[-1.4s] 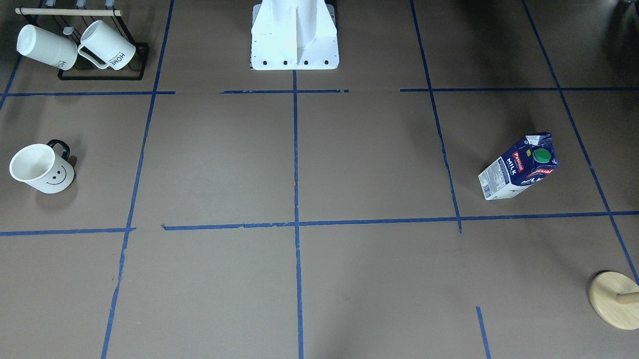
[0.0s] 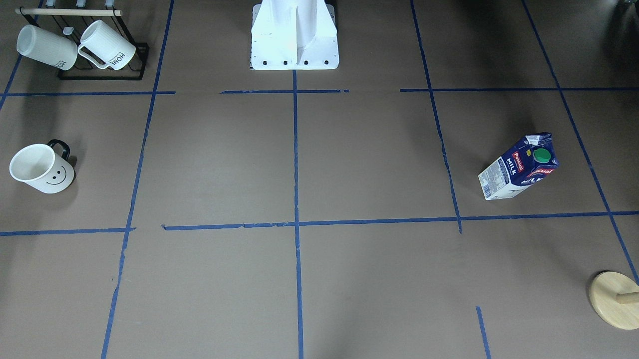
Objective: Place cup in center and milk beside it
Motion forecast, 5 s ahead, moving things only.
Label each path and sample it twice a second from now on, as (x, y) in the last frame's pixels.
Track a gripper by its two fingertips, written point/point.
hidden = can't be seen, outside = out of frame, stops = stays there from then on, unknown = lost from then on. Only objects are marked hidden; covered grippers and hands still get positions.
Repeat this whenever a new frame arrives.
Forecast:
white smiley mug with black handle: (43, 168) (43, 168) (43, 168) (44, 168) (57, 174) (90, 189) (192, 193) (245, 193) (263, 193) (270, 194) (278, 194)
robot's right gripper: outside (15, 162)/outside (39, 171)/(1, 178) (42, 178)/(23, 181) (37, 179)/(36, 180) (74, 200)/(72, 201) (178, 208)/(176, 209) (244, 207)/(242, 208) (265, 206)/(264, 207) (276, 203)/(258, 208) (250, 214)/(209, 225)

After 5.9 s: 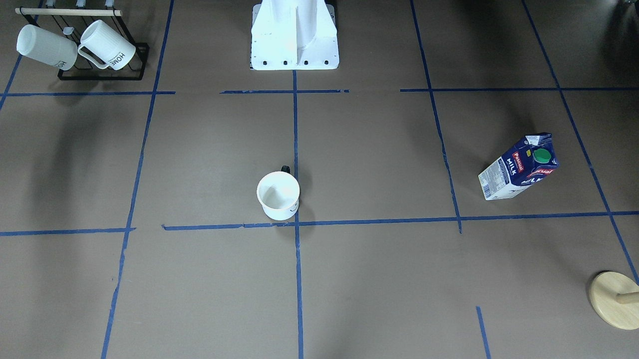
blue and white milk carton: (518, 168) (518, 168) (518, 168) (518, 168) (517, 168) (515, 170) (513, 171) (459, 176) (394, 181) (345, 184) (335, 183)
robot's left gripper: outside outside outside/(622, 115) (588, 127)/(548, 126) (570, 144)/(532, 147) (555, 157)/(519, 159) (540, 166)/(512, 167) (509, 174)/(491, 176) (427, 184)/(407, 186) (352, 177)/(334, 178) (329, 179)/(311, 180)

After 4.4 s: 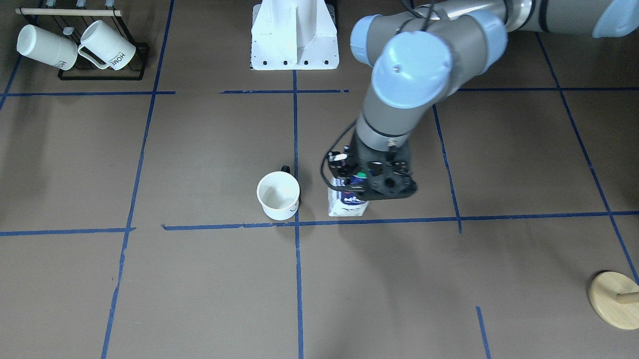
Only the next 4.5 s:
blue and white milk carton: (348, 184) (338, 183) (328, 182) (317, 181) stops
robot's left gripper: (368, 181)/(350, 183) (332, 178)/(314, 179) (335, 180)/(305, 181) (341, 181)/(298, 182) (440, 186)/(395, 183) (593, 167)/(548, 158) outside/(622, 117) outside outside outside

